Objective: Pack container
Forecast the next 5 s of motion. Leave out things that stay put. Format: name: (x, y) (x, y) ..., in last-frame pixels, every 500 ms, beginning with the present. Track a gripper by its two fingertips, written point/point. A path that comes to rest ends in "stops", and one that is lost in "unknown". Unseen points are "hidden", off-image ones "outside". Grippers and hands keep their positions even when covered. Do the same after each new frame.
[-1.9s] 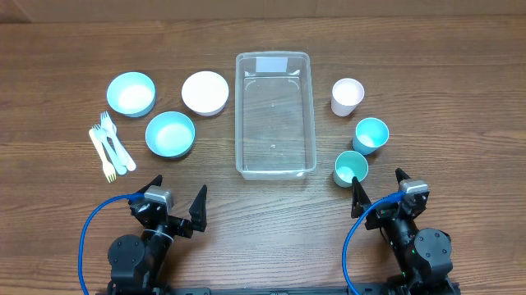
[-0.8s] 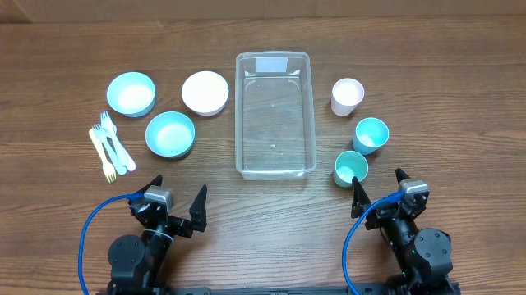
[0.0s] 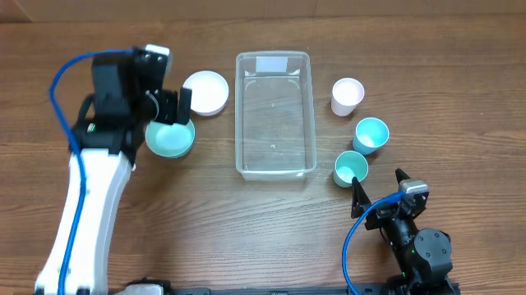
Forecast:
white bowl: (205, 93) (208, 89) (211, 84) (213, 54) (257, 65) (279, 90) (271, 98) stops
light blue bowl: hidden hidden (131, 94) (131, 94) (131, 94) (131, 94) (131, 94) (131, 94) (133, 92) (138, 83) (261, 82)
robot's left gripper: (145, 84)/(189, 93) (172, 81)/(207, 91) (189, 93)/(200, 96) (188, 49)/(188, 49) (273, 60)/(273, 60) (250, 65)/(273, 72) (164, 44)/(193, 43) (84, 109)/(115, 99) (110, 103)/(133, 99) (122, 86)/(122, 86) (251, 42)/(251, 42)

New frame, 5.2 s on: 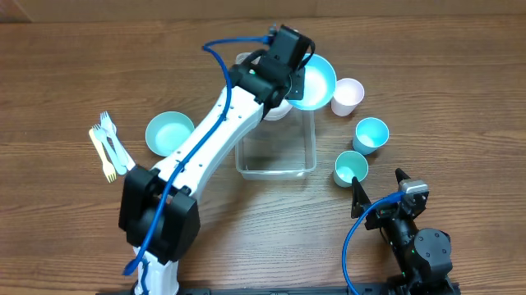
light blue bowl: (311, 82) (277, 87) (271, 97) stops
teal bowl: (170, 134) (170, 134) (170, 134) (170, 134) (171, 135) (177, 135) (176, 87) (269, 75) (284, 78) (273, 83) (271, 87)
robot's left gripper: (285, 77)/(285, 77) (254, 93)/(254, 93) (244, 95)/(273, 79) (173, 74)/(205, 68) (133, 124)/(167, 124) (154, 136)/(172, 136) (156, 106)/(156, 106) (269, 58)/(269, 58) (258, 73)/(258, 73) (251, 79)/(251, 79) (252, 81)/(252, 81)

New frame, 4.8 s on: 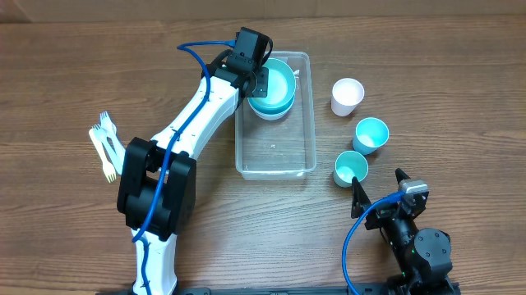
pale pink cup: (347, 97) (347, 97) (347, 97) (347, 97) (347, 97) (347, 97) (347, 97) (347, 97) (347, 97) (347, 98) (355, 71)
robot's left gripper: (249, 80)/(249, 80) (254, 84)/(254, 84) (242, 61)/(273, 63) (142, 94)/(175, 91) (106, 168)/(144, 146) (100, 173)/(138, 148) stops
robot's right gripper: (353, 177)/(397, 171) (353, 177)/(397, 171) (353, 177)/(397, 171) (353, 177)/(397, 171) (353, 177)/(397, 171) (353, 177)/(397, 171) (348, 157)/(383, 156) (347, 53)/(390, 52) (355, 85)/(389, 86) (346, 105)/(375, 104) (363, 73)/(363, 73)

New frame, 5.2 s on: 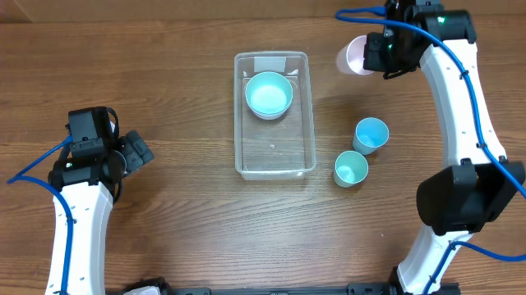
pale pink cup: (358, 56) (283, 103) (269, 125) (263, 127) stops
blue cup: (371, 136) (371, 136) hidden (371, 136) (371, 136) (371, 136) (371, 136) (374, 124) (320, 101) (266, 124) (263, 125)
robot's right gripper: (369, 65)/(369, 65) (288, 113)/(288, 113) (282, 125)/(282, 125) (276, 132)/(276, 132) (266, 136)/(284, 132) (360, 71)/(390, 74) (375, 136)/(399, 145) (385, 141)/(385, 141) (297, 96)/(297, 96) (278, 118)/(278, 118) (280, 121)/(280, 121)

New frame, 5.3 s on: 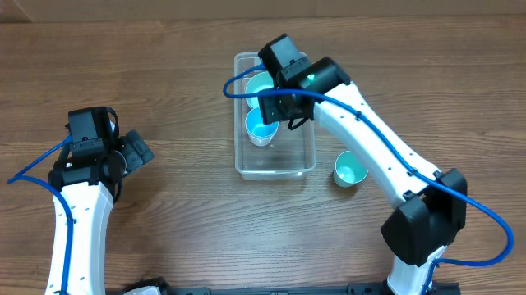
green cup: (350, 169) (350, 169) (350, 169) (356, 135) (314, 115) (266, 119) (262, 123) stops
robot's left gripper: (101, 174)/(138, 149) (101, 174)/(138, 149) (101, 174)/(138, 149) (101, 174)/(138, 149) (101, 174)/(138, 149) (101, 174)/(138, 149) (101, 174)/(138, 149) (101, 174)/(138, 149) (101, 174)/(138, 149) (96, 153)/(132, 127) (78, 162)/(108, 133)
robot's right gripper: (268, 111)/(294, 106) (370, 137)/(401, 145) (349, 169)/(374, 176) (359, 180)/(360, 180) (307, 91)/(307, 91) (275, 116)/(275, 116) (264, 119)/(288, 114) (325, 107)/(359, 104) (352, 165)/(409, 160) stops

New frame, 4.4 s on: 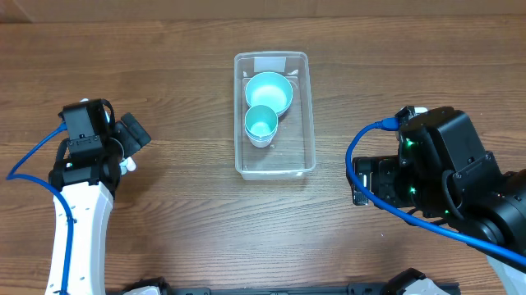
light blue plastic fork: (115, 138) (115, 138) (115, 138) (121, 137) (126, 136) (132, 133) (137, 129) (137, 129) (138, 128) (145, 119) (205, 79)
robot's left gripper: (99, 155)/(135, 129) (78, 166)/(109, 137) (96, 148)/(124, 123) (118, 134)/(144, 119) (120, 133)/(147, 118) (130, 127)/(142, 121) (135, 120)/(135, 120) (121, 116)/(141, 104) (129, 117)/(139, 111) (131, 115)/(136, 112) (206, 54)/(212, 54)

